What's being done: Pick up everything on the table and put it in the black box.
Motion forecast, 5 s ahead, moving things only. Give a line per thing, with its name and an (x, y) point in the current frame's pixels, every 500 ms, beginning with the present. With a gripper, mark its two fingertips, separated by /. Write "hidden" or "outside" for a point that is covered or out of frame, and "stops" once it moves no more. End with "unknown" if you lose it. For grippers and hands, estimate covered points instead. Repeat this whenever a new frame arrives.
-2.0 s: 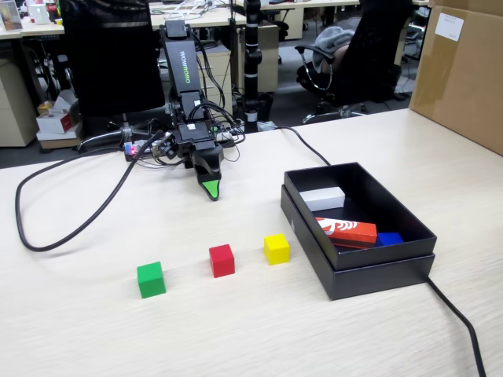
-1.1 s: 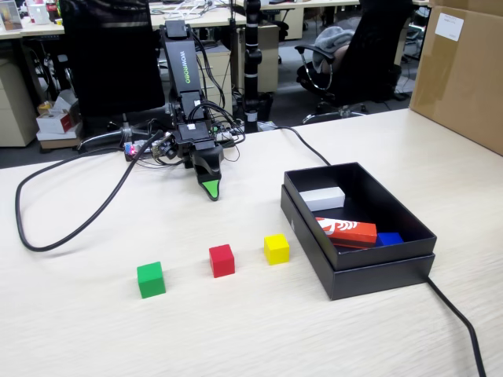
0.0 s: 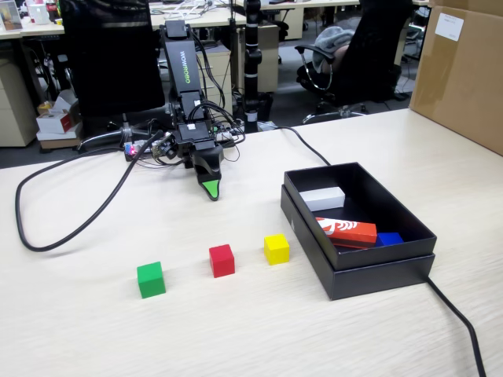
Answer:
yellow cube: (277, 249) (277, 249) (277, 249) (277, 249) (277, 249) (277, 249) (277, 249) (276, 248) (273, 243) (270, 240) (292, 137)
robot gripper: (215, 200)/(215, 181) (215, 200)/(215, 181) (215, 184)/(222, 174) (242, 188)/(251, 191) (262, 210)/(278, 215) (264, 223)/(280, 229) (266, 237)/(281, 243) (267, 243)/(282, 249) (268, 242)/(280, 251) (266, 241)/(277, 251) (284, 145)/(301, 141)

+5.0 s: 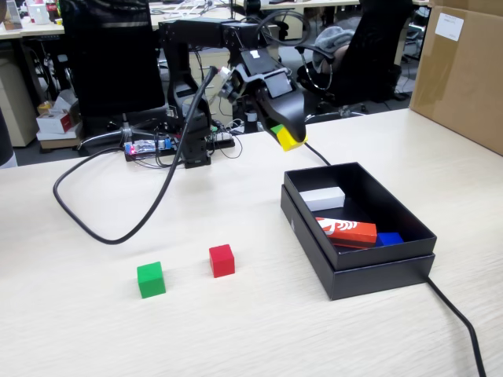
yellow cube: (292, 137) (329, 165) (343, 216) stops
red cube: (222, 261) (222, 261) (222, 261) (222, 261) (222, 261) (222, 262) (224, 264) (227, 267) (232, 269) (235, 271) (236, 272)
robot gripper: (284, 145)/(301, 141) (321, 170)/(339, 169) (317, 153)/(332, 144) (236, 200)/(244, 197) (218, 242)/(227, 245) (214, 256)/(219, 263) (215, 257)/(225, 264) (220, 254)/(225, 257) (221, 255)/(231, 257) (223, 261)/(235, 264) (224, 269)/(234, 273)

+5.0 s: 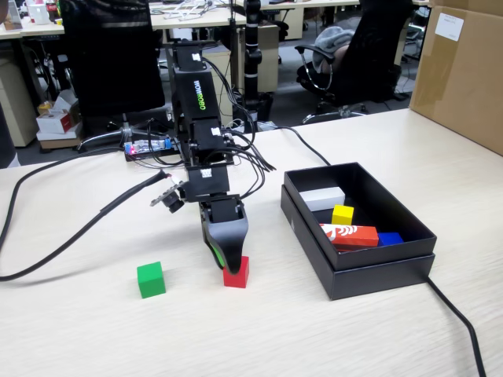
red cube: (236, 272) (243, 258) (250, 244) (255, 233) (255, 233) (254, 231) (256, 208) (289, 159) (313, 181) (308, 209) (307, 214)
robot gripper: (224, 269)/(234, 273) (227, 247)/(240, 251) (231, 226)/(245, 228) (235, 212)/(252, 213) (244, 225)/(261, 227) (246, 229)/(260, 233) (249, 210)/(261, 214) (281, 163)/(296, 164) (308, 176)/(326, 176) (309, 183)/(332, 177) (262, 202)/(277, 199)

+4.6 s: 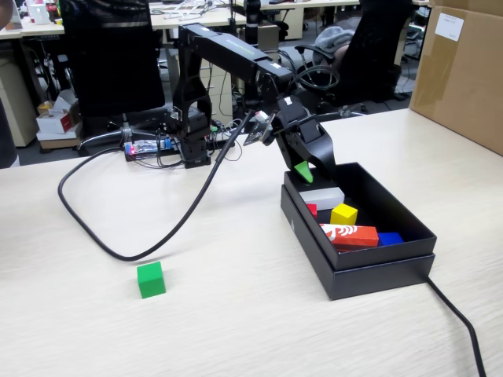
green cube: (151, 280) (151, 280) (151, 280) (151, 280) (151, 280) (152, 281) (152, 282) (155, 276) (169, 261) (198, 231) (267, 190)
robot gripper: (310, 184)/(333, 177) (250, 207)/(263, 205) (191, 230)/(192, 232) (154, 251)/(148, 256) (151, 266)/(143, 274) (149, 279)/(141, 289) (149, 277)/(144, 288) (151, 271)/(148, 281) (165, 255)/(163, 264) (192, 225)/(194, 230) (258, 186)/(268, 188)

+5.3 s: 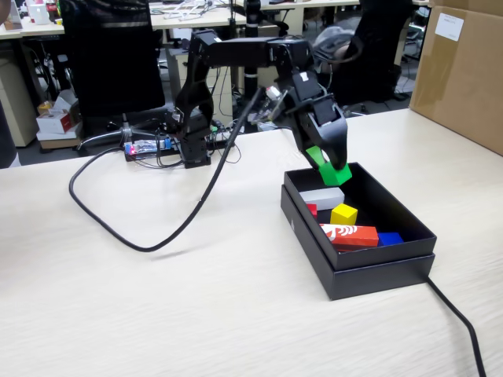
green cube: (335, 172) (331, 196) (334, 208) stops
robot gripper: (322, 168)/(340, 169) (319, 177)/(342, 175) (289, 184)/(313, 177) (224, 205)/(239, 199) (217, 206)/(227, 197) (222, 203)/(228, 188) (221, 200)/(224, 182) (221, 198)/(222, 177) stops

